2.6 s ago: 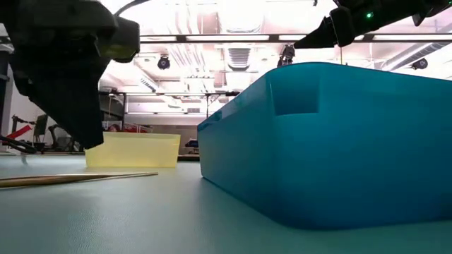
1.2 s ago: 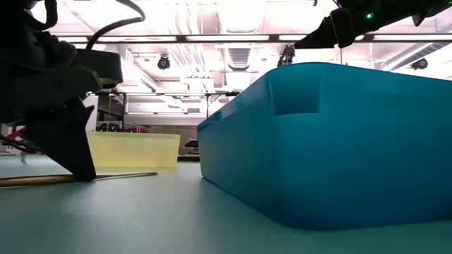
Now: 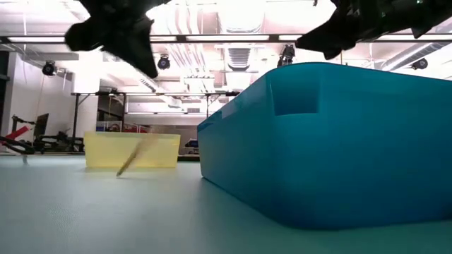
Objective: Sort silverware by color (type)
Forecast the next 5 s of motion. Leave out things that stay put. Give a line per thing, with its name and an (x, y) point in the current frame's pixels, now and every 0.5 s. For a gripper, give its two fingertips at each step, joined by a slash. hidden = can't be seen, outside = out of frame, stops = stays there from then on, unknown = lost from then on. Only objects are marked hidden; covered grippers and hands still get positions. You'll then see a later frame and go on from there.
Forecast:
wooden chopstick: (136, 152) (201, 172) (201, 172) (201, 172) (201, 172) (201, 172) (201, 172) (201, 172) (201, 172) (199, 172) (184, 171)
robot's left gripper: (153, 76)/(153, 76) (171, 55)/(171, 55) (164, 49)/(164, 49) (151, 69)/(151, 69) (178, 71)/(178, 71) (170, 114)/(170, 114) (180, 143)/(183, 146) (179, 165)/(186, 172) (179, 173)/(187, 178) (180, 176)/(182, 177) (165, 176)/(165, 176)
robot's right gripper: (296, 42)/(294, 45) (297, 38)/(295, 41) (298, 41)/(296, 44) (297, 45)/(295, 47) (295, 53)/(294, 55) (295, 54)/(294, 56) (296, 56)/(295, 58) (297, 58)/(296, 60) stops

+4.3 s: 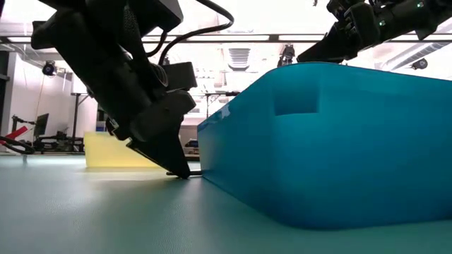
wooden chopstick: (201, 172) (196, 172) (160, 170) (103, 171) (85, 173) (85, 173) (85, 173) (85, 173) (85, 173) (85, 166) (90, 144)
robot's left gripper: (180, 175)/(185, 178) (173, 177)/(173, 177) (135, 172)/(135, 173) (37, 174)/(36, 174) (16, 167)/(10, 171) (82, 132)/(81, 130) (116, 161)/(116, 161) (111, 159)/(112, 162) (100, 178)/(101, 180) (101, 176)/(101, 176) (117, 143)/(117, 143)

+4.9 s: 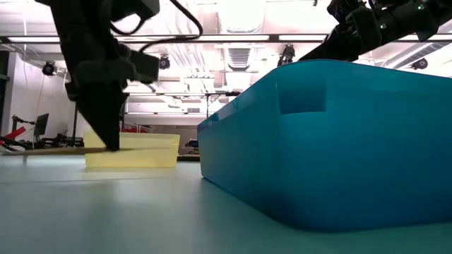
wooden chopstick: (86, 150) (113, 101) (134, 83) (145, 101) (148, 116) (142, 127) hidden hidden hidden hidden hidden
robot's left gripper: (114, 150)/(114, 150) (130, 77)/(130, 77) (140, 82)/(140, 82) (148, 100)/(148, 100) (149, 116)/(149, 116) (143, 127)/(143, 127) (140, 136)/(140, 136) (136, 149)/(136, 149) (129, 156)/(129, 156) (126, 157)/(128, 156) (134, 141)/(136, 141)
robot's right gripper: (298, 62)/(297, 63) (298, 62)/(297, 64) (298, 62)/(297, 64) (299, 64)/(297, 65) (299, 67)/(298, 68) (301, 71)/(299, 72) stops

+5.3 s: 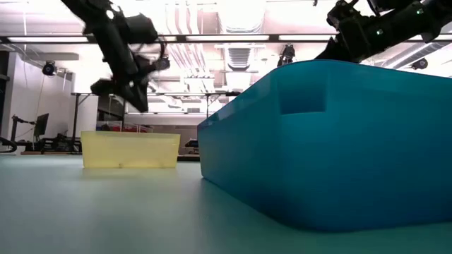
robot's left gripper: (142, 115)/(144, 114) (163, 69)/(163, 69) (184, 37)/(184, 37) (173, 31)/(173, 31) (160, 27)/(160, 27) (154, 37)/(154, 37) stops
robot's right gripper: (300, 73)/(300, 74) (285, 53)/(287, 57) (259, 48)/(261, 50) (236, 67)/(238, 68) (229, 113)/(231, 113) (237, 147)/(239, 146) (244, 151)/(246, 151) (241, 154)/(247, 152) (245, 166)/(251, 164) (242, 168)/(245, 167) (241, 167)/(241, 167)

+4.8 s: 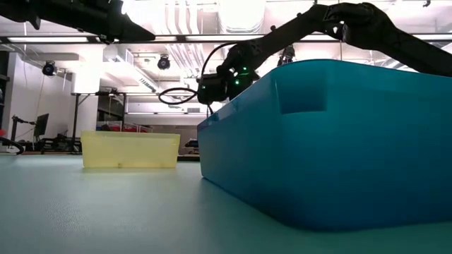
wooden chopstick: hidden hidden hidden hidden (195, 103) (187, 79) (190, 60) (201, 52) (212, 46) (216, 52) (215, 52)
robot's left gripper: (154, 38)/(154, 38) (154, 38)/(154, 38) (154, 38)/(154, 38) (154, 38)/(154, 38) (153, 40)/(153, 40) (153, 43)/(153, 43) (153, 37)/(153, 37) (155, 36)/(155, 36) (166, 49)/(166, 49) (192, 44)/(192, 43) (207, 55)/(214, 51)
robot's right gripper: (241, 168)/(242, 168) (239, 162)/(239, 162) (228, 147)/(229, 147) (216, 127)/(216, 128) (183, 87)/(183, 88) (179, 65)/(180, 65) (182, 44)/(182, 44) (200, 32)/(200, 33) (214, 31)/(215, 32) (219, 41)/(219, 41) (216, 37)/(216, 37)

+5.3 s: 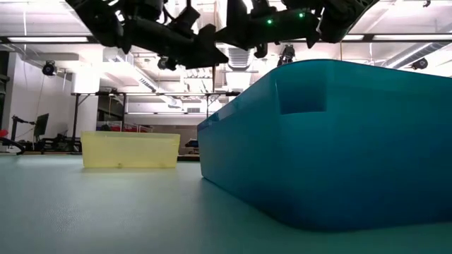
wooden chopstick: (215, 52) (216, 52) (213, 53) (200, 59) (163, 81) (143, 111) (148, 125) hidden hidden hidden hidden
robot's left gripper: (219, 62)/(226, 59) (224, 63)/(226, 62) (225, 61)/(226, 61) (210, 66)/(211, 65) (164, 93)/(165, 93) (146, 118)/(147, 117) (152, 129)/(153, 129) (148, 137)/(149, 137) (145, 139)/(146, 139) (145, 145)/(146, 145) (144, 145)/(146, 145)
robot's right gripper: (215, 36)/(216, 36) (217, 39)/(218, 39) (216, 42)/(218, 44) (221, 53)/(229, 57) (237, 73)/(244, 74) (259, 91)/(264, 89) (273, 106)/(277, 103) (281, 113)/(285, 110) (273, 111)/(277, 109) stops

